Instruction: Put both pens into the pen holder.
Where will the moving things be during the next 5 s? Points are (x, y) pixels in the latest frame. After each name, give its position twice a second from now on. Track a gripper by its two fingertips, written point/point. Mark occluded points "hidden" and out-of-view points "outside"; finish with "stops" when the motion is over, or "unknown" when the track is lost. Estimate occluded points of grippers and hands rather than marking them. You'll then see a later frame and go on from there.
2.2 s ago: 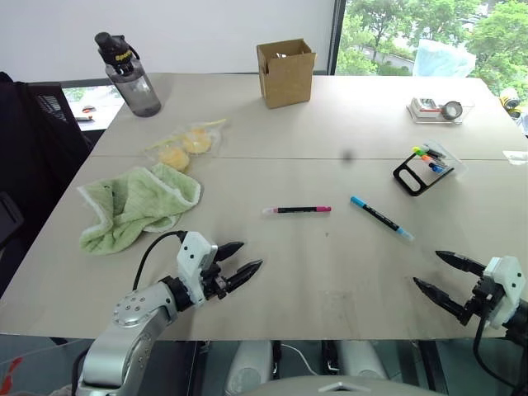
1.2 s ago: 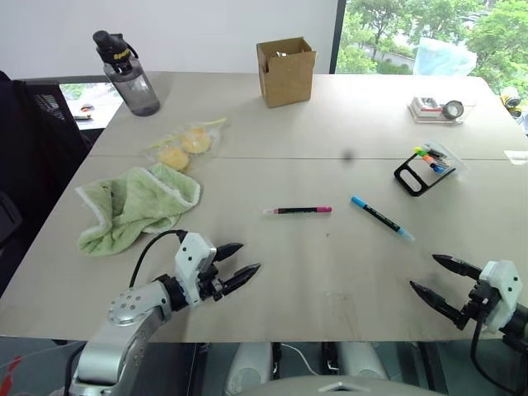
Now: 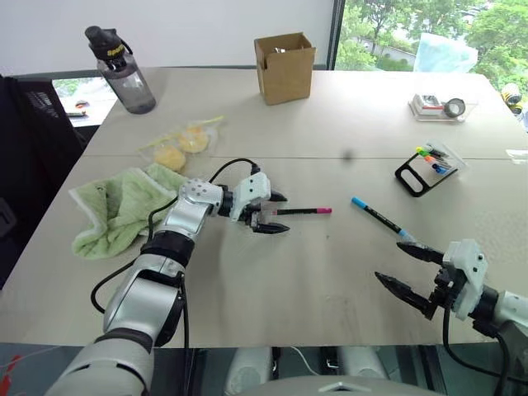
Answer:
black pen with pink cap: (297, 210) (310, 182) (324, 166) (362, 151) (409, 132) (432, 131) (431, 143) (431, 156) (441, 162) stops
black pen with blue cap: (383, 219) (383, 219) (383, 219) (383, 219) (383, 219) (383, 219) (383, 219) (383, 219) (383, 219) (383, 219) (361, 200)
left gripper: (288, 200)/(290, 229) (295, 189)/(298, 199) (306, 183)/(309, 187) (308, 170)/(317, 181) (308, 155)/(324, 178) (311, 160)/(328, 187) (310, 163)/(328, 190) (310, 160)/(328, 188) (303, 167)/(320, 195) (283, 197)/(296, 225) (292, 184)/(301, 202)
right gripper: (396, 243)/(375, 272) (379, 206)/(357, 225) (350, 156)/(338, 163) (366, 119)/(360, 123) (404, 101)/(397, 109) (415, 105)/(409, 117) (414, 120)/(408, 133) (416, 128)/(405, 150) (406, 146)/(386, 182) (402, 207)/(383, 233) (380, 203)/(366, 221)

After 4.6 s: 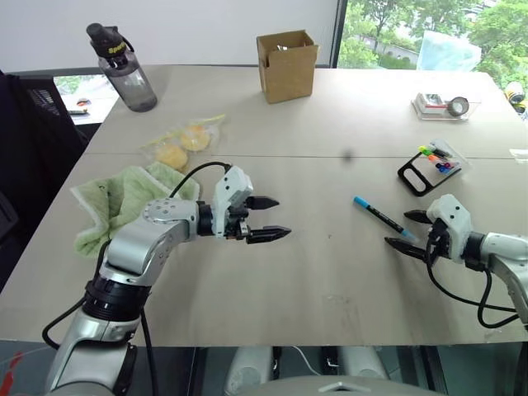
black pen with blue cap: (383, 219) (355, 195) (327, 172) (315, 173) (314, 188) (314, 203) (319, 208) (349, 172) (414, 144) (442, 145) (441, 150)
left gripper: (280, 203)/(291, 231) (295, 179)/(304, 195) (311, 156)/(316, 160) (316, 157)/(320, 160) (321, 174)/(325, 177) (326, 190)/(329, 194) (334, 196)/(337, 201) (319, 158)/(331, 172) (326, 150)/(344, 175) (339, 161)/(357, 189) (340, 163)/(358, 191)
right gripper: (403, 215)/(384, 238) (374, 201)/(361, 217) (344, 187)/(338, 196) (329, 188)/(322, 198) (322, 198)/(314, 212) (316, 208)/(305, 227) (308, 213)/(301, 221) (334, 170)/(328, 176) (401, 133)/(394, 140) (430, 131)/(423, 138) (428, 134)/(421, 141)

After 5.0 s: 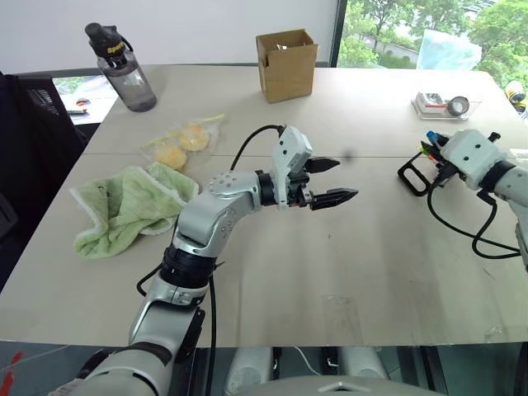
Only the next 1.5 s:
left gripper: (340, 163)/(358, 191) (339, 161)/(357, 191) (286, 184)/(306, 208) (245, 220)/(265, 242)
right gripper: (428, 134)/(421, 141) (441, 125)/(411, 159) (421, 184)/(396, 211) (416, 231)/(394, 252)

